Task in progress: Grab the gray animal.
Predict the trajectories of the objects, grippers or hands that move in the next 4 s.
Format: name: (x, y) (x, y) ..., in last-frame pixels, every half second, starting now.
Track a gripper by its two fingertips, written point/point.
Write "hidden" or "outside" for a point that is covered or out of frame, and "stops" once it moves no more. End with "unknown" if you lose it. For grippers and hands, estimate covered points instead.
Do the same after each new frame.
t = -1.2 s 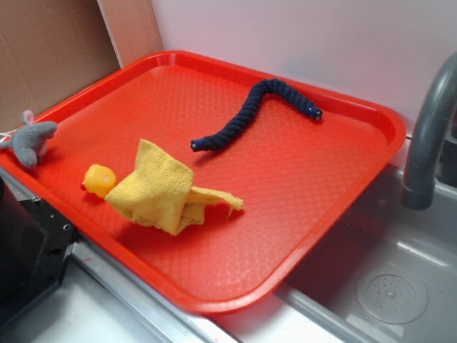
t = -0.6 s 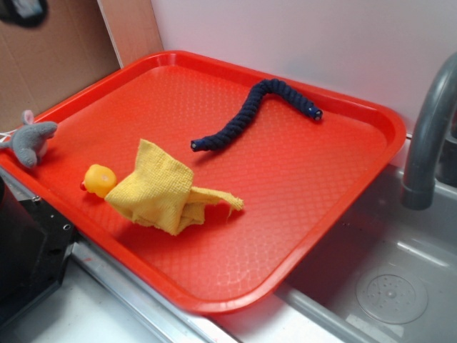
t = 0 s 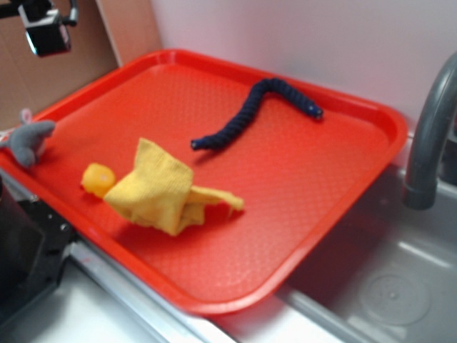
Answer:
gray plush animal: (30, 141) (30, 142) (30, 144) (30, 147) (39, 95) (51, 29) (82, 9) (83, 9) (69, 13)
robot's right gripper: outside/(59, 57) outside/(50, 72) outside/(51, 111) (12, 158)/(63, 141) (26, 152)/(68, 145) (47, 40)/(87, 42) (113, 5)/(141, 12) (98, 13)/(112, 28) (67, 16)/(88, 26)

